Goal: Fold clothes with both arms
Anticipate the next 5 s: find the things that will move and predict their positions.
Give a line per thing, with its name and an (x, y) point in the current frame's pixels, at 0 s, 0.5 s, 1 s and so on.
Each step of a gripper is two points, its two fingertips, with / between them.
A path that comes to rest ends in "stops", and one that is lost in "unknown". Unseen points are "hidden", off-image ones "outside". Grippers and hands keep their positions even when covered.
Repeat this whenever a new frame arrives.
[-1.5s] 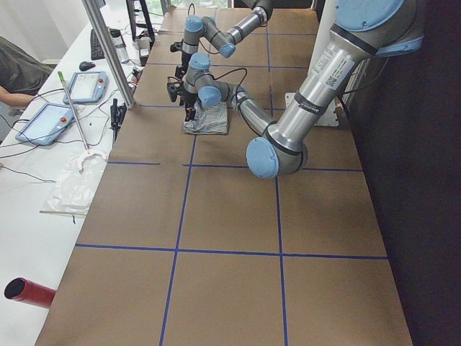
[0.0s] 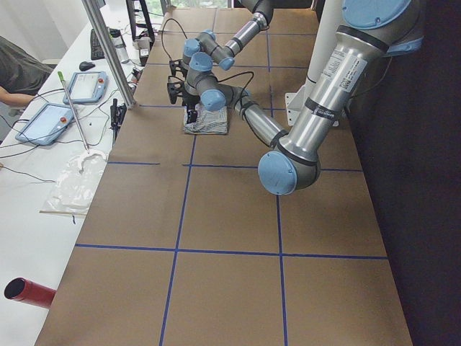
robot's left gripper: (188, 123)/(184, 107) (189, 124)/(185, 108) (188, 131)/(187, 114) (174, 154)/(178, 136) (164, 193)/(173, 173) (164, 223)/(177, 202) (183, 242)/(194, 219) (184, 254)/(196, 229) (184, 263)/(196, 239) (188, 267)/(197, 242) (190, 268)/(197, 241)
robot's right gripper: (189, 91)/(186, 78) (179, 77)/(176, 65) (184, 51)/(182, 41) (195, 27)/(192, 19) (208, 15)/(205, 9) (218, 6)/(216, 1) (227, 5)/outside (230, 7)/(229, 2) stops

